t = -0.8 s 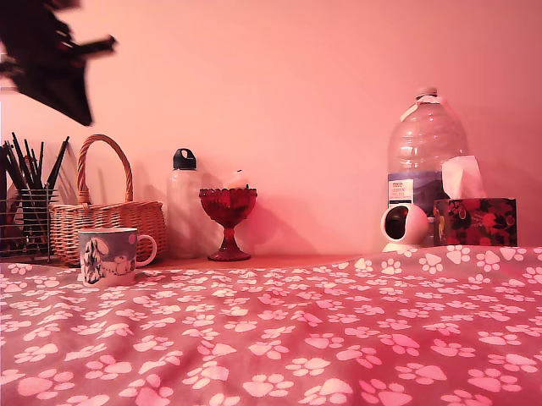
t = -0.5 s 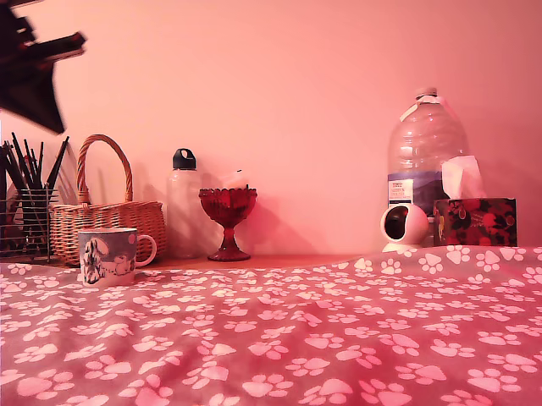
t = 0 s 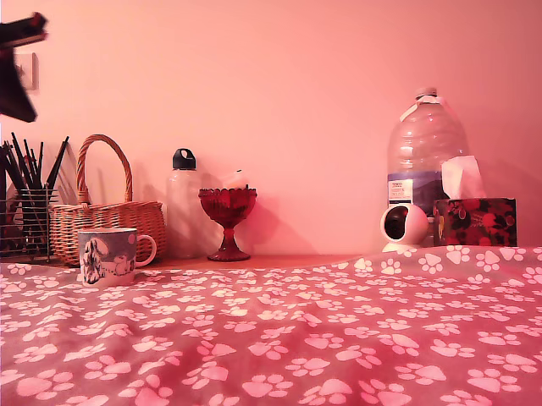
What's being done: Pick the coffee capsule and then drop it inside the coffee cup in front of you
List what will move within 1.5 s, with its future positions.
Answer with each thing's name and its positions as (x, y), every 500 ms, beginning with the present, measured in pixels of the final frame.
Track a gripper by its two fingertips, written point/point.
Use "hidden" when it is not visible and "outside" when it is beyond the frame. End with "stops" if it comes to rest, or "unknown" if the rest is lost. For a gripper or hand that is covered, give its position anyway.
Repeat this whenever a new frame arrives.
gripper: (24, 118)/(24, 118) outside outside outside

